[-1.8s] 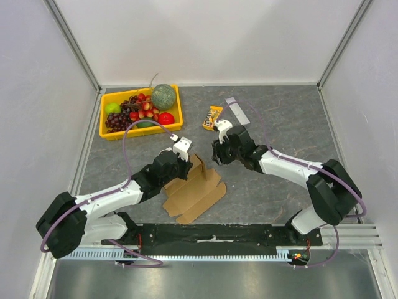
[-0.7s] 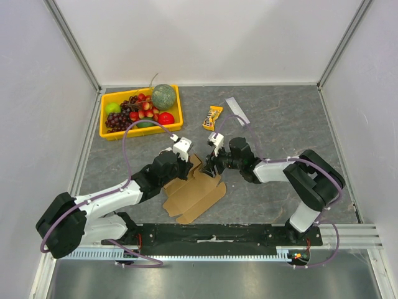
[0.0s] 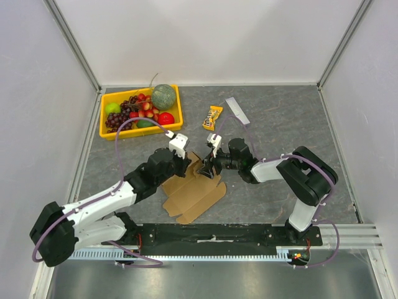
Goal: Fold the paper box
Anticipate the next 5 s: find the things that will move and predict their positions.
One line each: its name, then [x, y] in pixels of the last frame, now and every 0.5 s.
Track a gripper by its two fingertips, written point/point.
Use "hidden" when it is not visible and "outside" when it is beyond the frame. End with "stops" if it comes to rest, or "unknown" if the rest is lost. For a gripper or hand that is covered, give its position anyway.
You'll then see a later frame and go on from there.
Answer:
brown cardboard box: [193, 189] [193, 189] [193, 189] [193, 189] [195, 189] [199, 187] [203, 186] stops
robot's left gripper: [190, 160]/[190, 160] [180, 157]/[180, 157] [178, 159]/[178, 159] [182, 159]/[182, 159] [183, 159]/[183, 159] [186, 161]/[186, 161] [188, 160]/[188, 160] [186, 162]/[186, 162] [179, 155]/[179, 155] [188, 162]/[193, 165] [187, 164]/[192, 167]
robot's right gripper: [197, 171]/[202, 162] [196, 172]/[201, 163] [194, 171]/[198, 161] [192, 169]/[196, 160] [193, 165]/[197, 158] [196, 161]/[198, 158] [198, 159]/[198, 159] [196, 162]/[201, 156] [207, 163]/[216, 156] [232, 181]/[240, 182] [234, 189]/[241, 193]

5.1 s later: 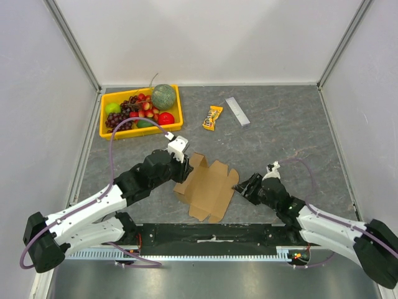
brown cardboard box: [206, 188] [206, 188] [204, 186] [199, 186] [196, 185] [210, 176] [223, 183] [227, 183] [235, 177] [244, 180] [249, 180]
robot's left gripper: [187, 164]/[192, 167] [186, 166]/[191, 169] [186, 167]/[191, 170] [185, 168]/[190, 170] [182, 165]/[187, 168] [179, 165]/[179, 165] [174, 164]/[177, 165] [174, 164]/[174, 164] [178, 166]/[178, 166] stops
robot's right gripper: [233, 188]/[239, 193] [227, 187]/[232, 191] [226, 186]/[229, 188] [220, 186]/[220, 186] [218, 182]/[218, 182] [233, 169]/[233, 169] [241, 167]/[241, 167] [240, 164]/[240, 164] [247, 159]/[247, 159] [254, 157]/[256, 157] [252, 158]/[264, 155]

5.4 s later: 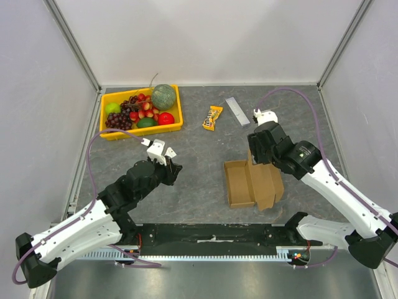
robot's left gripper: [178, 165]/[181, 166] [178, 163]/[181, 164] [179, 162]/[183, 163] [183, 164]/[187, 165] [154, 156]/[171, 153] [155, 154]/[173, 150] [157, 151]/[175, 148] [162, 146]/[179, 148] [160, 149]/[175, 154] [162, 152]/[174, 157] [166, 155]/[174, 158]
robot's right gripper: [254, 154]/[268, 150] [257, 138]/[281, 135] [247, 143]/[270, 142] [245, 144]/[268, 143] [240, 143]/[262, 141] [244, 152]/[265, 149] [244, 156]/[265, 152] [243, 160]/[263, 156] [242, 162]/[262, 158] stops

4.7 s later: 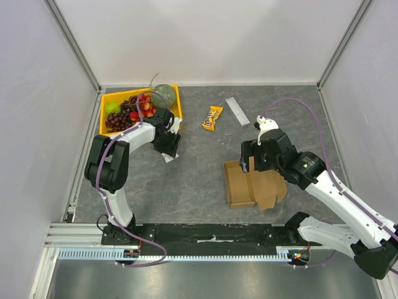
small white packet: [169, 155] [173, 158] [177, 158] [196, 150] [223, 160] [238, 171] [238, 178] stops
robot's left gripper: [164, 153]/[174, 157] [169, 156]/[174, 158] [173, 155]/[176, 156] [190, 146]/[192, 147] [225, 159]/[226, 159] [237, 168]/[238, 169] [239, 171]/[241, 173] [233, 165]/[236, 167] [222, 160]/[227, 163] [216, 161]/[221, 164] [211, 157]/[216, 160]
robot's right gripper: [241, 162]/[261, 158] [240, 162]/[260, 158] [240, 162]/[260, 158] [243, 161]/[263, 157] [251, 153]/[272, 150] [253, 154]/[275, 152] [253, 154]/[275, 152] [261, 154]/[285, 154] [269, 160]/[292, 161] [270, 163]/[293, 163] [267, 164]/[282, 165]

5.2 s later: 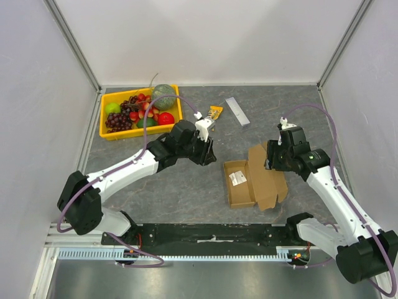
brown cardboard box: [256, 179] [253, 178] [248, 174] [234, 174] [220, 176] [213, 175] [214, 170] stops
small white packet: [238, 178] [238, 178] [234, 177] [219, 181] [207, 187] [205, 190] stops
robot's left gripper: [211, 156]/[215, 159] [208, 157]/[213, 160] [194, 149]/[199, 152] [180, 147]/[186, 150] [176, 149]/[182, 152] [173, 154]/[181, 157] [175, 152]/[183, 155] [183, 146]/[194, 151] [177, 141]/[188, 144] [180, 141]/[191, 144] [182, 142]/[193, 145]
robot's right gripper: [265, 164]/[278, 165] [266, 164]/[269, 164] [257, 162]/[257, 162] [232, 155]/[232, 155] [214, 155]/[214, 155] [205, 160]/[207, 155] [218, 140]/[227, 130] [234, 152]/[249, 145] [237, 159]/[252, 155] [236, 159]/[250, 156] [234, 160]/[247, 158]

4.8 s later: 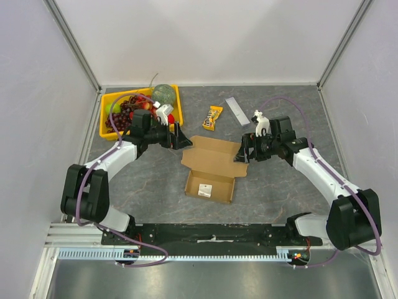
brown cardboard box: [214, 169] [214, 169] [214, 169] [214, 169] [213, 170] [213, 171] [213, 171] [213, 170] [214, 161] [215, 154] [216, 154]
small white packet: [205, 190] [205, 190] [205, 190] [205, 190] [205, 190] [204, 190] [204, 190] [205, 188] [208, 178] [210, 167] [211, 169]
robot's left gripper: [180, 141]/[191, 144] [183, 143]/[193, 146] [188, 148]/[197, 151] [187, 150]/[195, 153] [190, 154]/[196, 157] [189, 156]/[194, 158] [192, 160]/[196, 162] [192, 161]/[194, 162] [192, 155]/[193, 156] stops
robot's right gripper: [235, 160]/[248, 157] [235, 162]/[246, 160] [235, 165]/[245, 162] [235, 165]/[242, 163] [236, 165]/[239, 163] [236, 166]/[238, 166] [238, 166]/[238, 166] [237, 165]/[237, 165] [238, 154]/[238, 154] [237, 140]/[238, 140] [238, 142]/[238, 142]

